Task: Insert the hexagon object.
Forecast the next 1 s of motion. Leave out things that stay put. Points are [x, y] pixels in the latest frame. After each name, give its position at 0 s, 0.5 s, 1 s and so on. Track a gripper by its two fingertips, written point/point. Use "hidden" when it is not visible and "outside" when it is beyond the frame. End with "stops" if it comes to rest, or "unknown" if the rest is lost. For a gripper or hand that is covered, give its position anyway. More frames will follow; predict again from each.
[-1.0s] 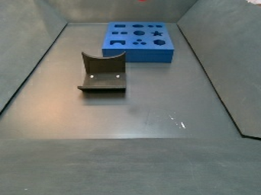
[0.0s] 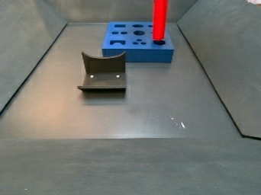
robot gripper: [153, 1]/[168, 0] [155, 4]/[171, 3] [157, 10]/[172, 10]

